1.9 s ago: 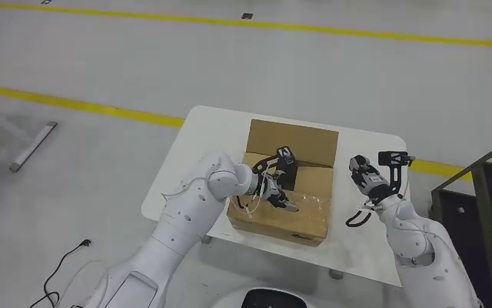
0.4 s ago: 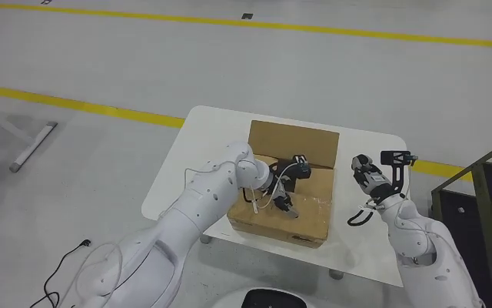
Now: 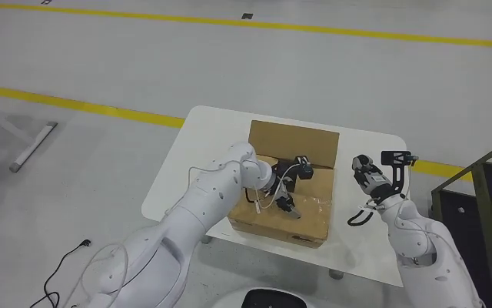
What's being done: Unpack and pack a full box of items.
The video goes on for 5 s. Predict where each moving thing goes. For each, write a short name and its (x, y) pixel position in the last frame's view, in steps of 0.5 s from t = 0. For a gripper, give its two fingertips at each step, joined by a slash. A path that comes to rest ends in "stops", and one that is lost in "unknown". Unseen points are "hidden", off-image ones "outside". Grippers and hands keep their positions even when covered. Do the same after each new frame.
left gripper: (301, 217)/(296, 217) (298, 207)/(293, 209) (295, 190)/(291, 192) (292, 165)/(288, 169) (284, 145)/(280, 149) (266, 147)/(262, 151) (262, 149)/(258, 153) (262, 149)/(258, 153) (262, 149)/(258, 153) (264, 155)/(260, 159) (269, 170)/(265, 174)
right gripper: (356, 158)/(360, 159) (355, 158)/(359, 159) (353, 156)/(357, 158) (344, 165)/(348, 165) (338, 170)/(342, 169) (333, 182)/(336, 180) (329, 199)/(332, 196) (324, 201)/(326, 198) (318, 203)/(321, 201) (315, 207)/(318, 204) (315, 211)/(318, 208)

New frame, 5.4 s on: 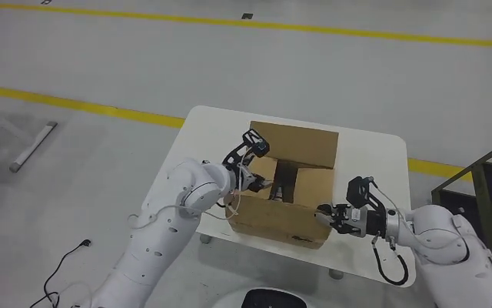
black-handled wrench: hidden hidden hidden hidden hidden (269, 209) (269, 209) (269, 209) (269, 209) (265, 206) (260, 203)
left gripper: (274, 182)/(269, 186) (275, 191)/(271, 196) (278, 205)/(273, 209) (279, 216)/(275, 219) (276, 216)/(271, 219) (272, 216)/(268, 219) (276, 208)/(272, 211) (275, 201)/(271, 205) (264, 198)/(260, 202) (251, 189)/(248, 193) (244, 181)/(240, 186)
right gripper: (314, 215)/(317, 212) (321, 213)/(324, 207) (328, 208)/(330, 206) (327, 211)/(329, 215) (317, 234)/(318, 234) (306, 257)/(307, 253) (339, 214)/(342, 213) (360, 190)/(364, 190) stops

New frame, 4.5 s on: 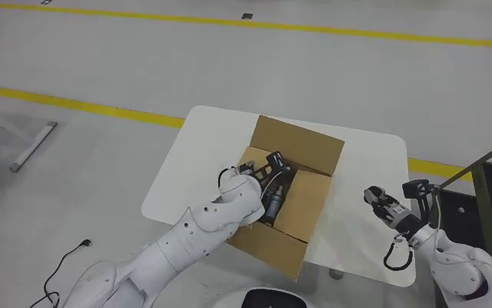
brown cardboard box: (280, 196) (275, 192) (282, 197) (289, 203) (286, 203) (284, 200) (282, 197) stops
small white spray bottle: (274, 203) (269, 201) (282, 207) (292, 212) (285, 211) (283, 209) (279, 206) stops
black-handled wrench: (265, 206) (260, 203) (267, 208) (275, 213) (275, 213) (273, 212) stops
round metal flange: hidden (251, 196) (258, 202) (265, 208) (264, 209) (262, 208) (259, 207) (258, 207) (258, 207) (258, 207) hidden
left gripper: (251, 189)/(248, 193) (244, 181)/(240, 186) (248, 174)/(244, 178) (249, 169)/(246, 174) (237, 172)/(234, 177) (236, 178)/(232, 182) (243, 172)/(239, 177) (274, 175)/(269, 180) (311, 186)/(305, 190) (314, 188)/(309, 192) (314, 198)/(308, 201)
right gripper: (365, 192)/(369, 191) (362, 192)/(366, 192) (358, 195)/(361, 196) (354, 201)/(357, 203) (348, 203)/(351, 205) (340, 199)/(343, 200) (337, 192)/(340, 194) (350, 190)/(354, 192) (367, 192)/(371, 194) (361, 196)/(365, 196) (348, 203)/(352, 204)

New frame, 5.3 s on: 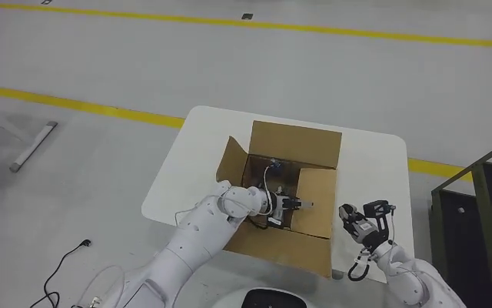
left gripper: (314, 204)/(307, 207) (333, 203)/(327, 206) (353, 203)/(346, 204) (372, 202)/(365, 203) (377, 221)/(371, 221) (377, 223)/(370, 222) (370, 221)/(364, 221) (343, 214)/(333, 216) (315, 208)/(301, 211) (305, 207)/(289, 209) (306, 210)/(288, 211)
right gripper: (341, 208)/(344, 209) (363, 203)/(365, 206) (385, 198)/(385, 203) (407, 193)/(406, 199) (409, 195)/(407, 203) (378, 192)/(377, 202) (367, 193)/(372, 199) (385, 182)/(388, 188) (402, 171)/(404, 176) (407, 168)/(409, 172) (403, 169)/(406, 172)

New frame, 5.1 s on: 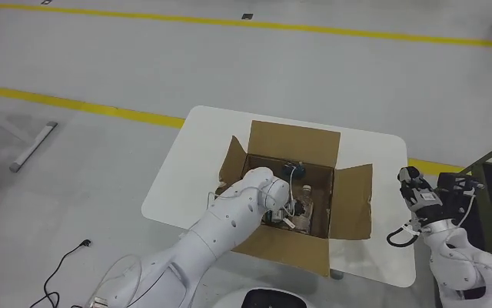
brown cardboard box: (287, 196) (285, 195) (282, 195) (280, 194) (278, 193) (276, 192) stops
clear plastic bottle: (303, 211) hidden hidden hidden hidden hidden hidden (294, 192) (293, 189) (292, 186) (290, 186)
small white spray bottle: (278, 206) hidden hidden hidden hidden hidden hidden hidden hidden hidden (265, 199)
left gripper: (306, 211)/(288, 211) (304, 211)/(286, 211) (303, 212)/(284, 211) (302, 212)/(282, 211) (300, 213)/(280, 210) (299, 213)/(279, 210) (298, 210)/(280, 207) (299, 200)/(284, 197) (299, 196)/(284, 191) (299, 193)/(283, 188) (297, 192)/(281, 186)
right gripper: (402, 169)/(405, 172) (402, 170)/(405, 172) (402, 170)/(405, 173) (402, 171)/(405, 173) (401, 171)/(405, 173) (401, 172)/(405, 174) (401, 172)/(405, 174) (401, 172)/(405, 174) (400, 169)/(402, 173) (398, 166)/(398, 172) (392, 165)/(389, 176)

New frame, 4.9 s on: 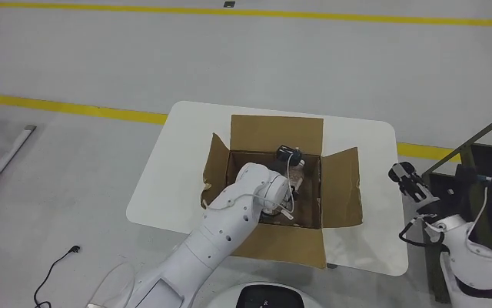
brown cardboard box: (275, 189) (275, 189) (275, 189) (275, 188) (274, 188) (275, 188) (276, 188) (276, 188) (278, 186) (284, 184) (288, 181)
clear plastic bottle: (291, 186) (290, 186) (290, 186) (290, 185) (291, 183) (288, 184) (285, 185) (284, 184) (285, 180) (286, 175) (280, 162)
small white spray bottle: (265, 199) (265, 199) (265, 199) (264, 199) (262, 199) (263, 199) (264, 199) (264, 198) (266, 197) (272, 194) (275, 192)
black-handled wrench: hidden hidden hidden hidden hidden hidden hidden (256, 201) (258, 200) (264, 197) (267, 195)
left gripper: (297, 192)/(281, 186) (296, 192)/(281, 186) (296, 192)/(281, 186) (296, 191)/(281, 186) (297, 189)/(282, 184) (295, 189)/(279, 184) (292, 189)/(277, 184) (290, 188)/(275, 182) (291, 185)/(275, 179) (292, 181)/(277, 175) (286, 169)/(270, 163)
right gripper: (395, 164)/(392, 174) (378, 170)/(376, 183) (359, 177)/(360, 191) (343, 190)/(350, 198) (344, 194)/(350, 198) (341, 192)/(346, 197) (337, 190)/(343, 195) (336, 190)/(342, 195) (341, 191)/(346, 196) (347, 191)/(352, 195) (351, 189)/(356, 194)

